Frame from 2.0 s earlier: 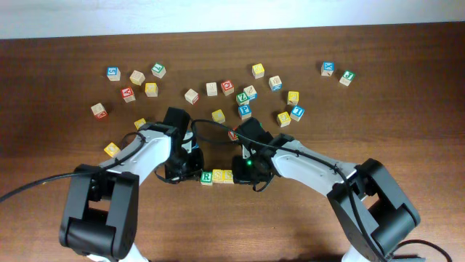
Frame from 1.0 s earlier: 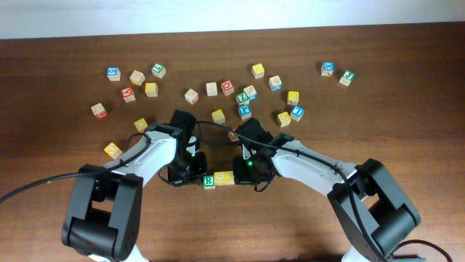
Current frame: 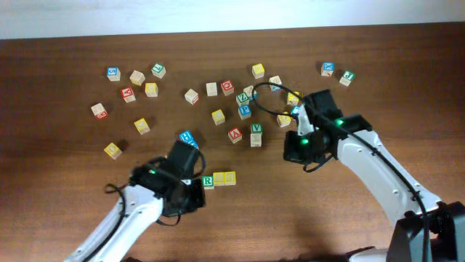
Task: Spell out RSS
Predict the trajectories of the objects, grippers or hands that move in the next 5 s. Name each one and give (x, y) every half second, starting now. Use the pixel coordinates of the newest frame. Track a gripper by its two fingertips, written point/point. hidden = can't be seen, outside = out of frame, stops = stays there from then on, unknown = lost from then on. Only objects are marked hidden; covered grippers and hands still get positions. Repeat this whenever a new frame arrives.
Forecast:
robot's left gripper: (194, 203)/(194, 203) (207, 200)/(207, 200) (206, 194)/(206, 194) (203, 201)/(203, 201) (131, 175)/(161, 156) (126, 175)/(158, 155) stops
robot's right gripper: (285, 155)/(285, 155) (295, 156)/(295, 156) (295, 157)/(296, 157) (295, 158)/(296, 159) (291, 159)/(297, 161) (300, 176)/(334, 181) (301, 179)/(335, 184) (309, 163)/(344, 149) (314, 160)/(351, 146) (325, 158)/(363, 155) (327, 158)/(365, 155)

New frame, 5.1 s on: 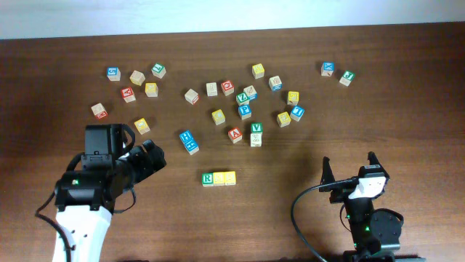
robot's left gripper: (126, 175)/(158, 154) (126, 175)/(158, 154) (126, 180)/(158, 159) (133, 141)/(172, 152) (129, 169)/(170, 183) (120, 156)/(162, 161) (108, 162)/(147, 157) (114, 168)/(153, 165) stops

